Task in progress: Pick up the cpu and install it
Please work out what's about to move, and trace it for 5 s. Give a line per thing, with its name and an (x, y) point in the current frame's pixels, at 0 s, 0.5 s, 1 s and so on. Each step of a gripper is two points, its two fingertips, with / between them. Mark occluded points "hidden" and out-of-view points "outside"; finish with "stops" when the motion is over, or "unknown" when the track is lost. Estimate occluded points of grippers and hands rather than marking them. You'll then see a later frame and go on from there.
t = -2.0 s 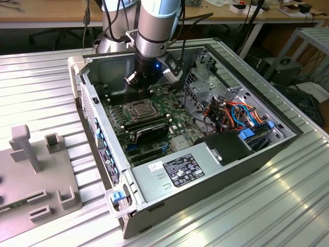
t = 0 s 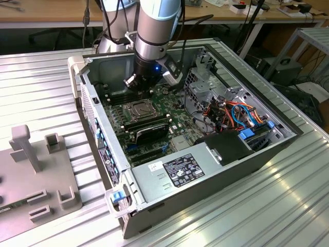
gripper: (142, 96)/(142, 96) (143, 97)/(143, 97) (144, 98)/(143, 98) (145, 100)/(144, 100) (146, 102)/(146, 102) (146, 103)/(146, 103) (147, 105)/(147, 105) (146, 106)/(145, 106) stops

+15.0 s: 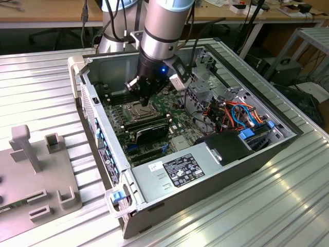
gripper: (144, 103)/(144, 103) (145, 105)/(145, 105) (146, 106)/(145, 106) (146, 106)/(145, 106) (144, 107)/(144, 107) (143, 108)/(143, 108) (142, 108)/(142, 108) stops

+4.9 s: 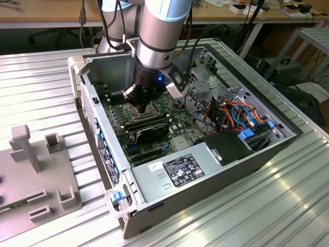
gripper: (142, 110)/(142, 110) (141, 110)/(141, 111) (140, 112)/(139, 112) (139, 114)/(139, 114) (137, 115)/(137, 116) (137, 117)/(137, 117) stops

